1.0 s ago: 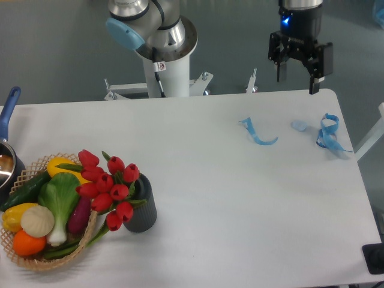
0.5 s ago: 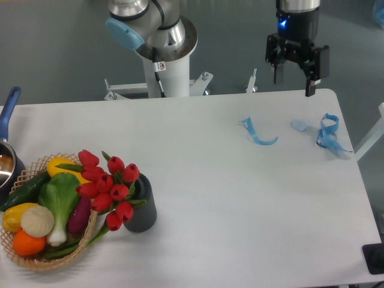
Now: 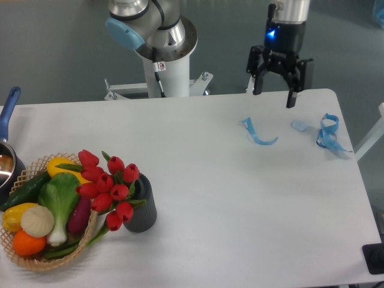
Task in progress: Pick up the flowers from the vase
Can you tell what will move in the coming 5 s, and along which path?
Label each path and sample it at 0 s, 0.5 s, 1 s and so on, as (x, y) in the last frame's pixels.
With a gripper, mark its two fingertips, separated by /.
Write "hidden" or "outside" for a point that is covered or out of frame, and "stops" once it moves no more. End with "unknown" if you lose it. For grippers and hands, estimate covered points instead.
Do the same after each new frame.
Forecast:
red tulip bouquet: (109, 188) (109, 188) (115, 184) (120, 181) (120, 181) (120, 181) (120, 181) (120, 181) (120, 180) (121, 176) (121, 172)
dark grey ribbed vase: (134, 202) (134, 202) (139, 198) (143, 195) stops
gripper: (287, 107)/(256, 95) (271, 116)/(239, 103) (268, 118)/(236, 105) (253, 124)/(222, 109) (199, 150)/(171, 128) (171, 169)/(145, 143) (160, 184)/(136, 157) (151, 192)/(128, 164) (143, 191)/(128, 171) (138, 186)/(131, 177) (140, 182)/(132, 173)

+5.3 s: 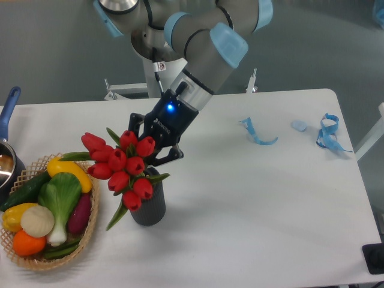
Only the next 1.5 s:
red tulip bouquet: (122, 169) (132, 157) (164, 141) (233, 128)
gripper: (134, 173)/(125, 164) (138, 164)/(127, 155) (161, 152)/(149, 143) (230, 140)/(215, 132)

